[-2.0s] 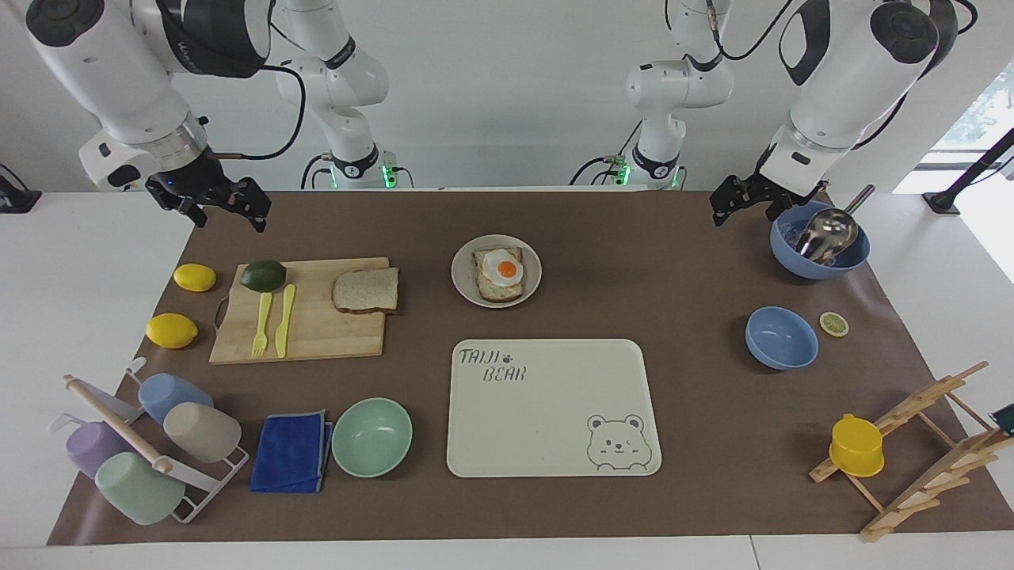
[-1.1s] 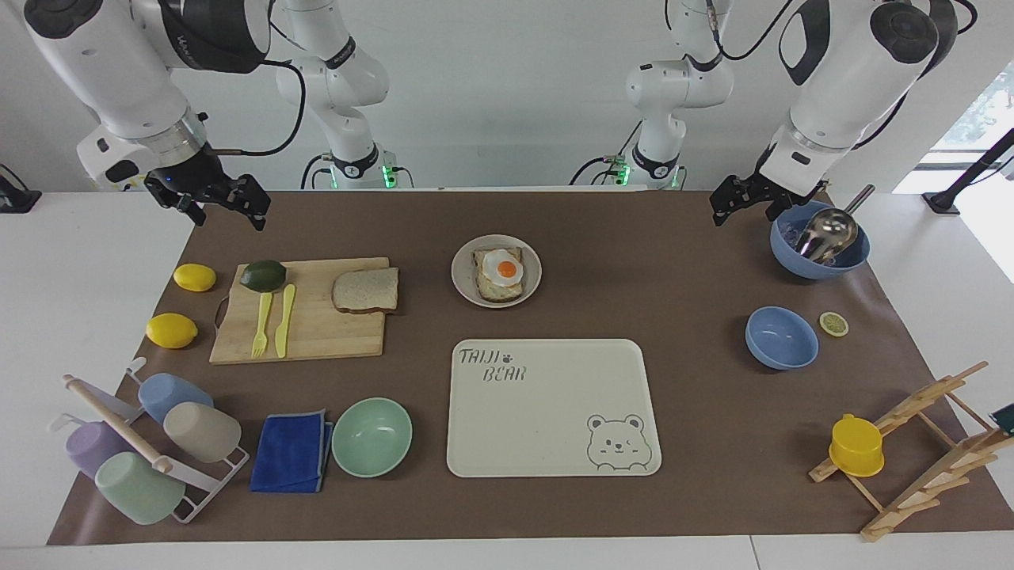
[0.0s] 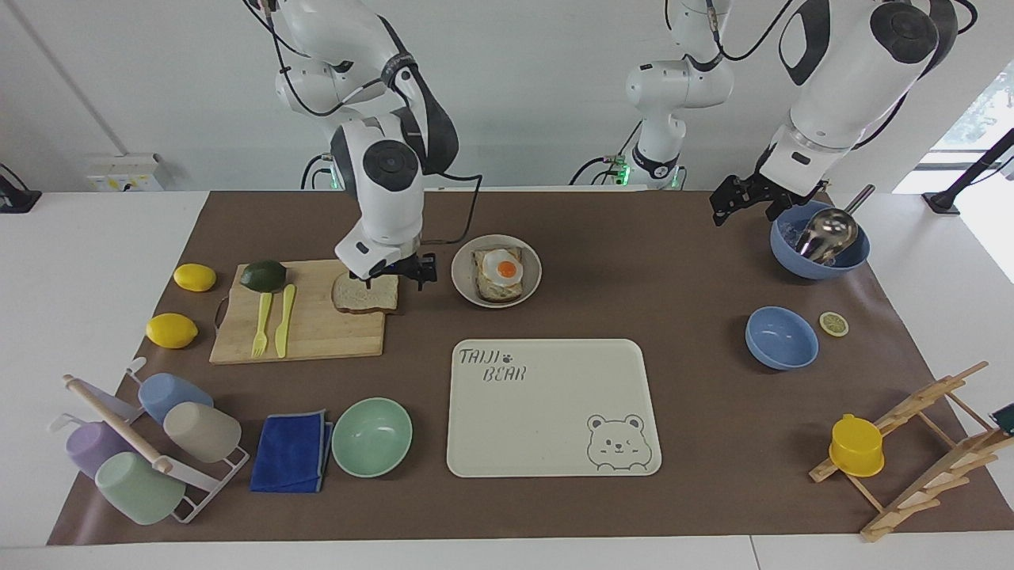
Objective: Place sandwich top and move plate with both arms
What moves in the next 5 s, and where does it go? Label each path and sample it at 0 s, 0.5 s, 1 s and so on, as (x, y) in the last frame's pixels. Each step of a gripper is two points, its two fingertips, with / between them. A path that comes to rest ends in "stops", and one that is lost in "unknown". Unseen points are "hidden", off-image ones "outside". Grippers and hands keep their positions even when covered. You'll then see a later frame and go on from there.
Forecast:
plain bread slice: (366, 290) (366, 290) (366, 290) (366, 290) (365, 290) (406, 289) (431, 283) (485, 265) (495, 268) stops
robot's right gripper: (370, 284)/(416, 286) (376, 293)/(418, 297) (370, 291)/(408, 294) (370, 290)/(404, 293) (372, 289)/(396, 291) (407, 281)/(412, 281) (482, 260)/(485, 260) (504, 250)/(508, 250) (513, 254)/(516, 254) (509, 264)/(536, 265) (448, 263)/(494, 268)

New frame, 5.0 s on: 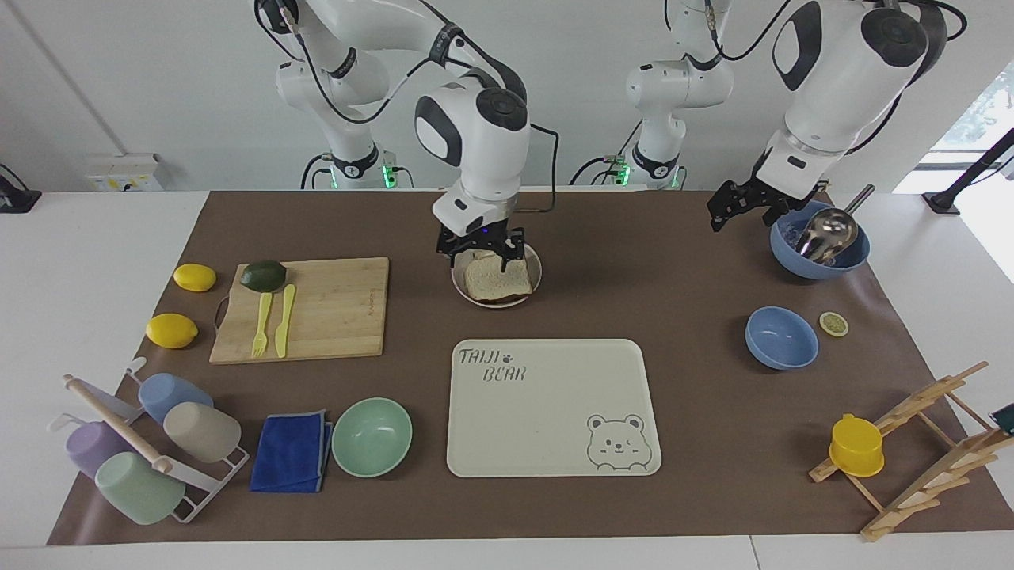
plain bread slice: (497, 275) (497, 275) (497, 275) (497, 275) (497, 275) (497, 275) (497, 275) (497, 275) (497, 277) (541, 300) (554, 372)
round beige plate: (496, 271) (496, 271) (496, 271) (496, 271) (496, 271) (496, 271) (496, 271) (496, 271) (496, 272) (536, 293) (545, 361)
bread slice with fried egg: (499, 274) (499, 274) (499, 274) (499, 274) (499, 274) (499, 274) (499, 274) (499, 274) (498, 277) (536, 298) (546, 363)
robot's left gripper: (717, 227)/(765, 221) (600, 243)/(643, 242) (548, 256)/(586, 258) (536, 257)/(567, 259) (531, 264)/(552, 265) (527, 262)/(545, 263) (529, 264)/(543, 264) (532, 266)/(540, 266) (534, 266)/(536, 266) (586, 285)/(588, 285) (593, 345)/(595, 345)
robot's right gripper: (453, 265)/(499, 269) (310, 245)/(362, 251) (242, 225)/(294, 231) (239, 208)/(293, 210) (224, 216)/(278, 217) (219, 218)/(274, 220) (212, 219)/(267, 221) stops

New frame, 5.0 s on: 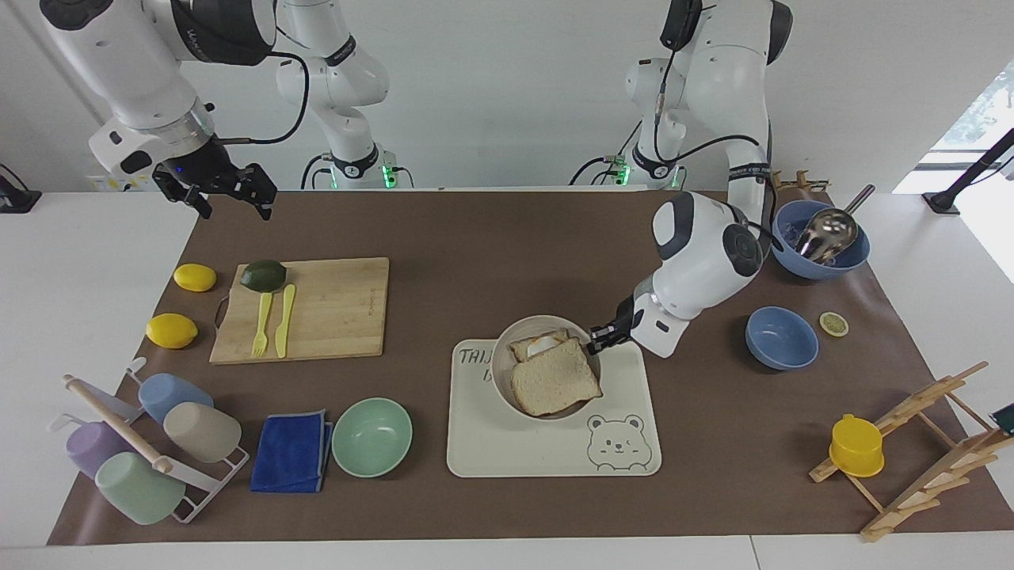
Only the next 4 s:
plain bread slice: (555, 378) (562, 402) stops
round beige plate: (545, 367) (555, 393) stops
bread slice with fried egg: (547, 369) (553, 393) stops
robot's left gripper: (593, 349)/(594, 349) (600, 377)/(602, 377) (600, 379)/(602, 379) (602, 376)/(625, 372) (693, 308)/(735, 301) (729, 221)/(778, 213) (718, 205)/(767, 199) stops

